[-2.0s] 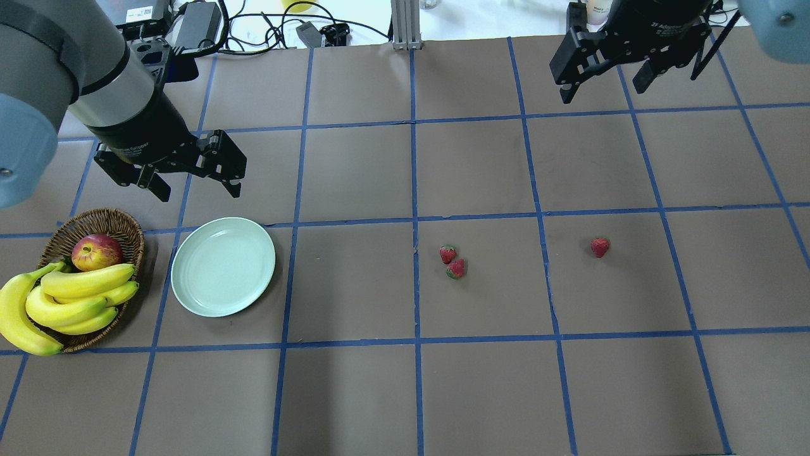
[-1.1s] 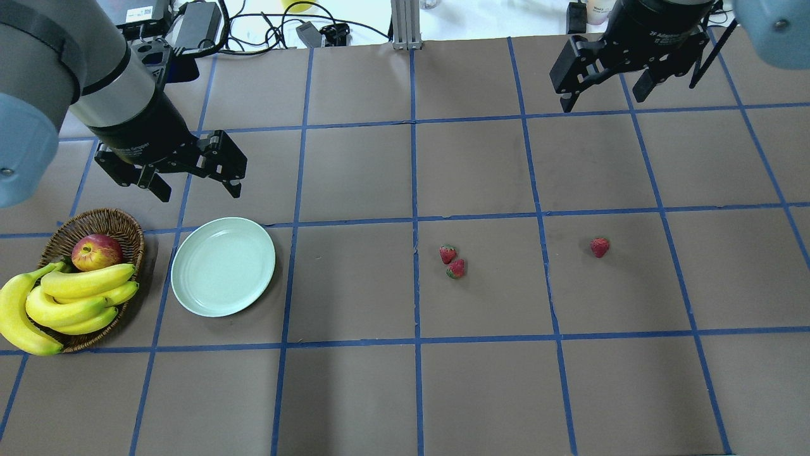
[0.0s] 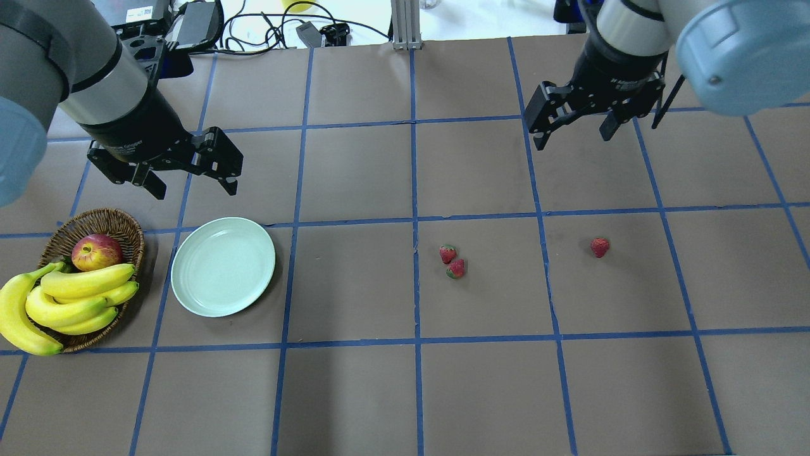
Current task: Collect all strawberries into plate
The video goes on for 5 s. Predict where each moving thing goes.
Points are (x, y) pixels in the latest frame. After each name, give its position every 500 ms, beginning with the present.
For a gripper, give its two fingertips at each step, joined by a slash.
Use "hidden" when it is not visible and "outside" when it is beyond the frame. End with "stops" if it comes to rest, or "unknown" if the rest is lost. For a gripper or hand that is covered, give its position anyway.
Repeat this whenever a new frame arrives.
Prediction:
red strawberry with green top: (457, 269) (457, 269) (457, 269) (457, 269) (457, 269) (457, 269) (452, 270) (449, 270) (444, 265) (429, 262) (389, 285)
robot's right gripper: (539, 143)/(600, 135) (471, 181)/(523, 177) (435, 214)/(480, 212) (433, 245)/(474, 243) (427, 253)/(467, 250) (427, 262)/(463, 259) (434, 262)/(458, 260) (442, 260)/(450, 259) (439, 253)/(446, 252) (390, 259)/(397, 257) (361, 283)/(367, 282)

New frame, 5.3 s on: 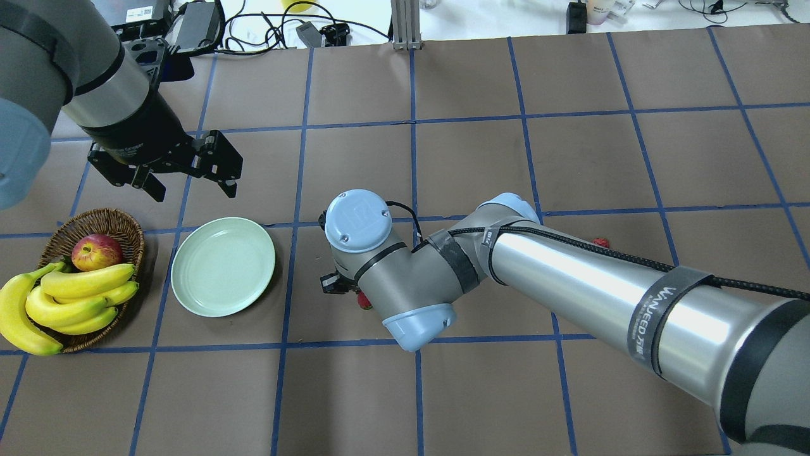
red strawberry: (600, 246) (600, 246) (600, 246) (600, 246) (600, 246) (600, 246) (600, 246) (599, 247) (599, 248) (599, 238) (518, 225)
robot's right gripper: (359, 286)/(366, 284) (346, 285)/(379, 278) (384, 231)/(433, 226) (483, 184)/(531, 182) (574, 205)/(622, 209) (580, 234)/(627, 244) (578, 246)/(621, 254) (579, 244)/(616, 248) (584, 247)/(611, 248) (590, 231)/(607, 231) (488, 214)/(505, 212)

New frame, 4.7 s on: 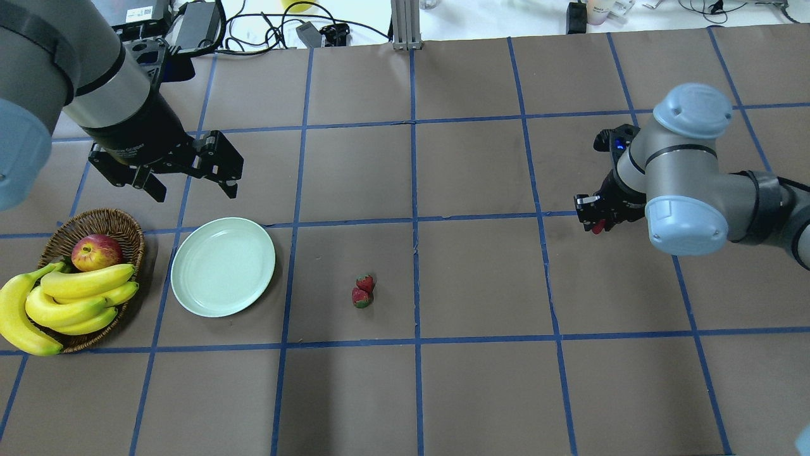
red strawberry: (599, 224) (439, 225) (397, 235) (383, 246) (386, 255) stops
robot's left gripper: (168, 195)/(233, 191) (167, 195)/(233, 191) (166, 195)/(232, 191) (165, 196)/(231, 192) (168, 193)/(233, 189) (170, 184)/(235, 179) (192, 175)/(253, 169) (275, 182)/(326, 174) (338, 207)/(384, 205) (357, 233)/(400, 234) (370, 247)/(401, 247)
robot's right gripper: (559, 213)/(576, 212) (423, 224)/(440, 222) (375, 237)/(391, 236) (376, 247)/(392, 247) (375, 252)/(400, 252) (379, 212)/(427, 213) (510, 139)/(566, 138) (600, 71)/(670, 63) (564, 108)/(632, 90) (566, 132)/(633, 112) (557, 118)/(625, 102)

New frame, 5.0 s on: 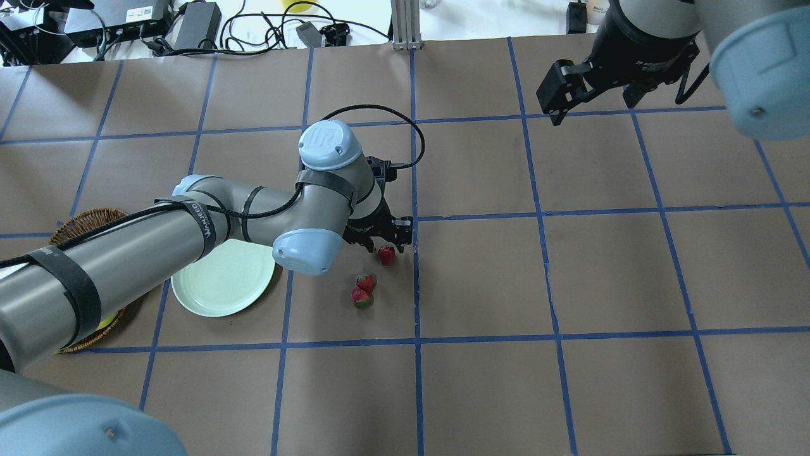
red strawberry: (366, 282) (366, 282) (366, 282) (366, 282) (366, 282) (366, 282) (366, 282) (366, 282) (366, 282) (365, 281) (348, 251)
red strawberry: (386, 255) (387, 242) (328, 233) (261, 225) (213, 229) (197, 254) (195, 263) stops
robot's left gripper: (372, 248)/(401, 247) (383, 241)/(397, 240) (332, 191)/(348, 190) (233, 197)/(249, 198) (197, 243)/(214, 242) (178, 234)/(224, 229) (239, 203)/(288, 198) (319, 227)/(366, 215) (341, 261)/(385, 250) (349, 280)/(389, 269) (362, 283)/(379, 279)
robot's right gripper: (556, 117)/(624, 102) (551, 116)/(620, 104) (566, 114)/(638, 111) (579, 117)/(652, 114) (570, 116)/(640, 116) (579, 116)/(651, 115) (579, 118)/(650, 117) (589, 121)/(660, 111) (588, 125)/(659, 114) stops

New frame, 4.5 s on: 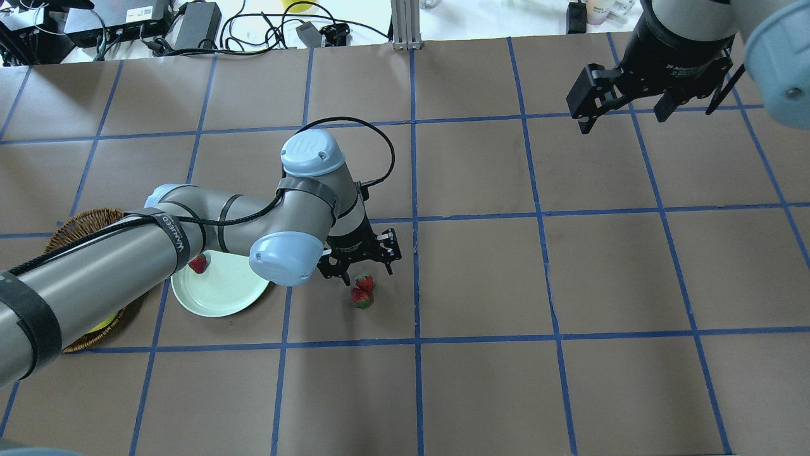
red strawberry: (366, 282) (349, 253) (332, 223) (312, 202) (279, 215) (247, 229) (227, 238) (226, 242) (225, 245) hidden hidden
robot's left gripper: (349, 280)/(389, 269) (360, 283)/(380, 278) (359, 259)/(374, 254) (296, 193)/(312, 188) (240, 213)/(256, 210) (224, 234)/(240, 232) (212, 235)/(241, 231) (236, 224)/(283, 214) (331, 248)/(378, 236) (353, 280)/(398, 272) (345, 282)/(390, 279)

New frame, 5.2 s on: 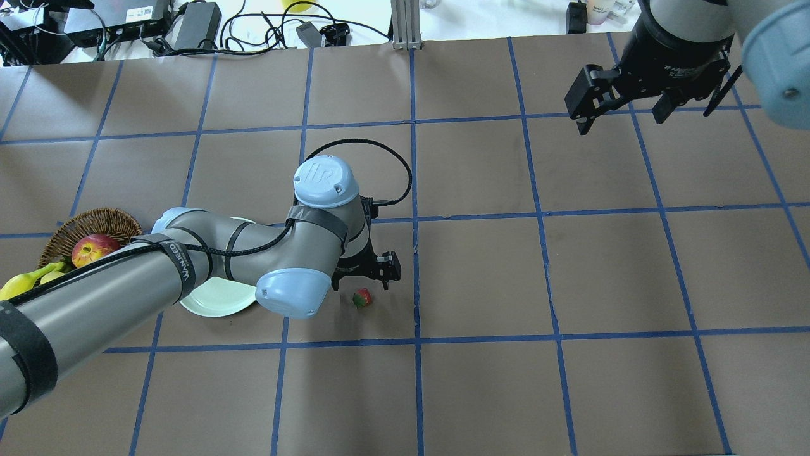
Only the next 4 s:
red strawberry with green top: (362, 298) (360, 289) (357, 280) (355, 270) (263, 227) (242, 241) (245, 250) (247, 247) (249, 244)
robot's left gripper: (339, 285)/(385, 284) (340, 289)/(379, 288) (352, 290)/(367, 290) (338, 250)/(352, 250) (256, 219)/(270, 217) (230, 239)/(244, 238) (217, 236)/(253, 233) (191, 189)/(243, 183) (175, 152)/(234, 143)
robot's right gripper: (584, 127)/(654, 117) (582, 129)/(652, 119) (582, 137)/(651, 127) (580, 138)/(649, 128) (578, 139)/(647, 129) (576, 140)/(644, 130) stops

